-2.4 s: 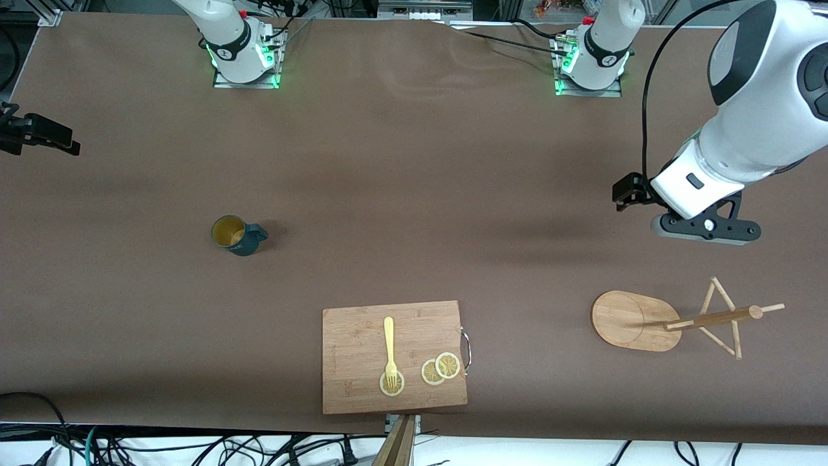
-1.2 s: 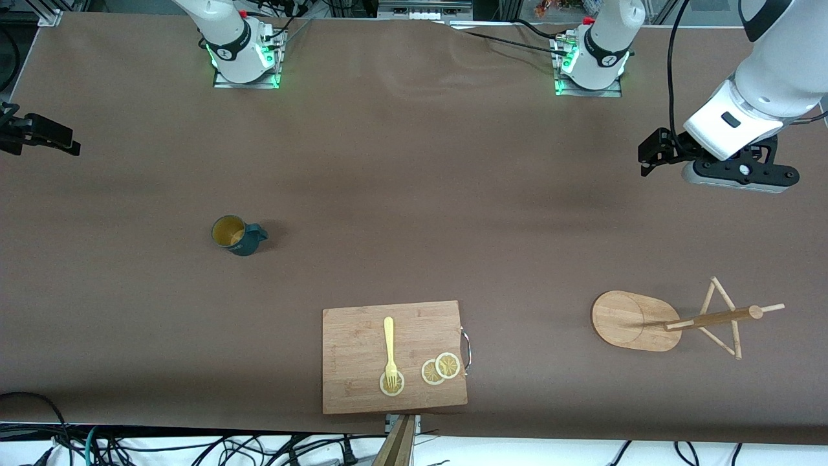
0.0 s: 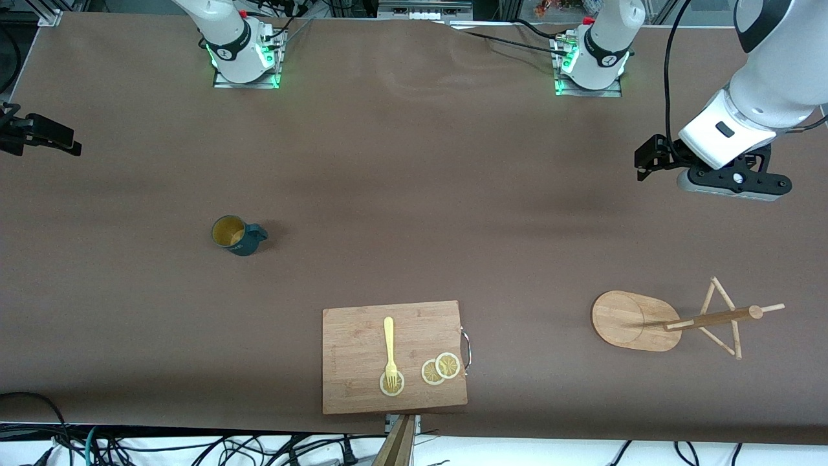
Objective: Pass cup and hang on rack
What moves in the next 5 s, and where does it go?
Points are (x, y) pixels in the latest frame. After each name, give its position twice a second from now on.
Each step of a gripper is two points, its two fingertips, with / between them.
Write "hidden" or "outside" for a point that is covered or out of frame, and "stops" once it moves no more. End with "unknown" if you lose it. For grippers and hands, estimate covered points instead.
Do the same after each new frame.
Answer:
teal mug with yellow interior: (238, 236) (238, 236) (238, 236) (238, 236) (238, 236) (238, 236) (238, 236) (254, 238) (276, 241) (298, 245) (362, 238)
robot's right gripper: (23, 149)/(77, 150) (24, 156)/(78, 156) (70, 192)/(118, 191) (142, 236)/(184, 231) (168, 240)/(206, 236) (181, 236)/(217, 233) (188, 233)/(222, 230) (203, 231)/(218, 229) (218, 231)/(219, 231) (250, 245)/(252, 245) (341, 231)/(343, 231)

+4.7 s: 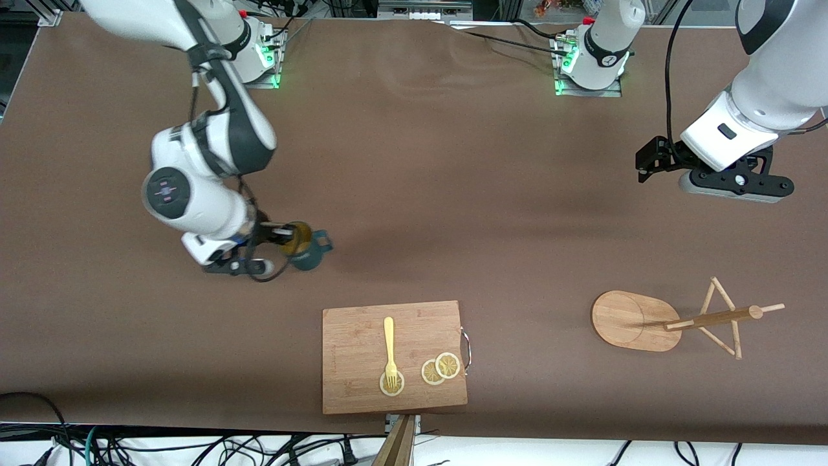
teal mug with yellow interior: (305, 246) (388, 234) (447, 220) (473, 207) (481, 203) stops
robot's left gripper: (641, 177)/(693, 184) (643, 178)/(695, 185) (644, 178)/(695, 185) (644, 178)/(695, 185) (644, 179)/(695, 186) (643, 180)/(693, 187) (642, 181)/(693, 188) (613, 178)/(657, 188) (561, 179)/(589, 208) (533, 192)/(538, 229) (522, 208)/(516, 244)
robot's right gripper: (280, 241)/(281, 241) (366, 226)/(367, 227) (430, 210)/(432, 211) (455, 195)/(456, 196) (472, 187)/(473, 188) (473, 186)/(475, 187) (466, 181)/(489, 193) (434, 192)/(470, 202) (359, 218)/(400, 220) (263, 253)/(308, 247) (180, 258)/(229, 255)

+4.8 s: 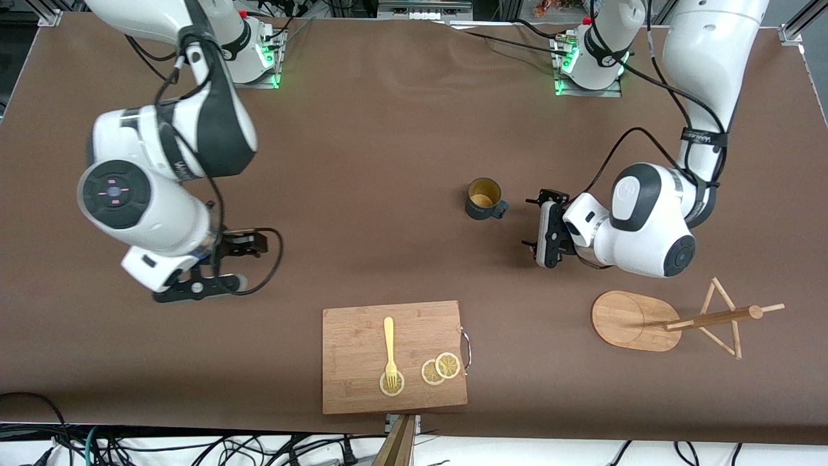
teal mug with yellow interior: (485, 199) (485, 199) (485, 199) (485, 199) (483, 197) (490, 196) (529, 196) (578, 205) (619, 222) (654, 240) (679, 252)
robot's left gripper: (528, 201)/(525, 239) (517, 206)/(508, 241) (514, 202)/(504, 234) (506, 194)/(497, 224) (497, 196)/(492, 211) (501, 203)/(499, 210) (543, 193)/(541, 201) (600, 190)/(600, 198) (640, 198)/(640, 203) (669, 232)/(665, 235) (698, 232)/(692, 233)
robot's right gripper: (209, 259)/(256, 253) (122, 249)/(173, 250) (55, 210)/(105, 209) (16, 173)/(73, 174) outside/(58, 156) (12, 157)/(71, 157) (17, 159)/(76, 158) (26, 162)/(84, 160) (34, 163)/(93, 160) stops

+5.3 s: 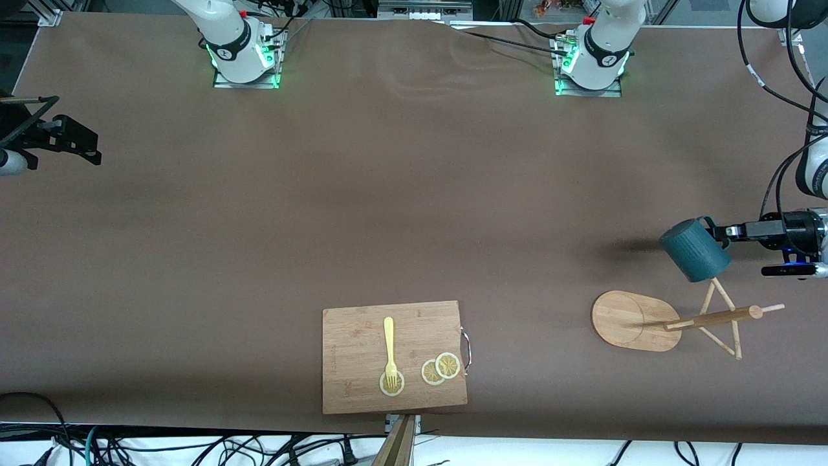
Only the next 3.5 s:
teal mug with yellow interior: (696, 249) (706, 273) (713, 285) (707, 289) stops
robot's left gripper: (710, 231)/(703, 233) (721, 256)/(713, 256) (729, 269)/(720, 268) (750, 269)/(719, 267) (752, 235)/(729, 240) (700, 191)/(726, 207) (649, 180)/(697, 195) (643, 165)/(690, 181)

